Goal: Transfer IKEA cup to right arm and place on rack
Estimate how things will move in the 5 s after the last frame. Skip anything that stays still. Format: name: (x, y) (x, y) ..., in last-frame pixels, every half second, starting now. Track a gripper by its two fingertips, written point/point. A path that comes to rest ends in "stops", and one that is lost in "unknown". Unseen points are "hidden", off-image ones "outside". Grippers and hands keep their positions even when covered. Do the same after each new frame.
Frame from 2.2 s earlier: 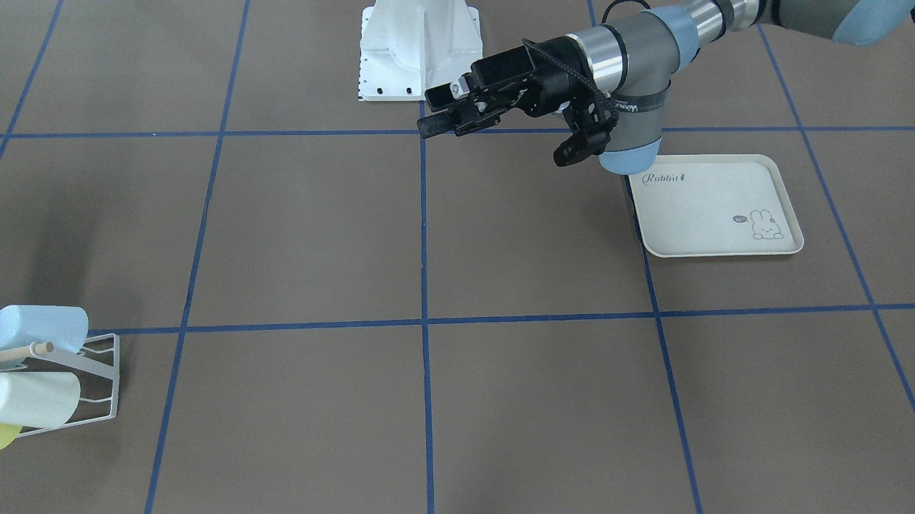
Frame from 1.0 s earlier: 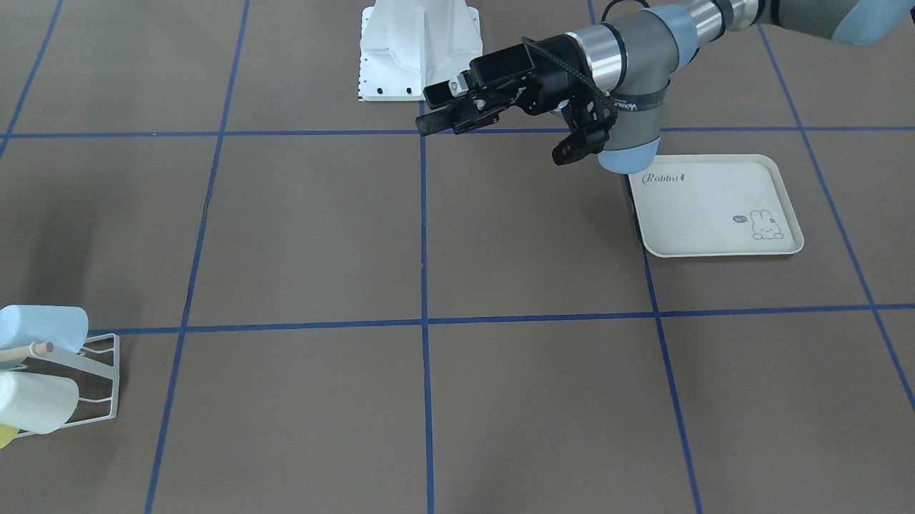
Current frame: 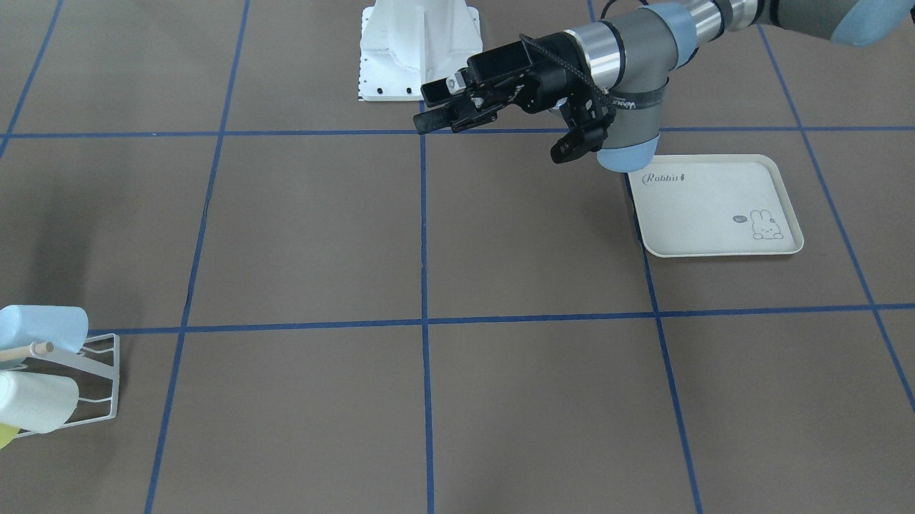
robot's left gripper: (416, 125)/(424, 97) (415, 125)/(423, 97) (414, 124)/(422, 95) (417, 124)/(426, 95) (509, 179)/(504, 141) (710, 255)/(689, 226) outside/(898, 284) outside outside outside outside

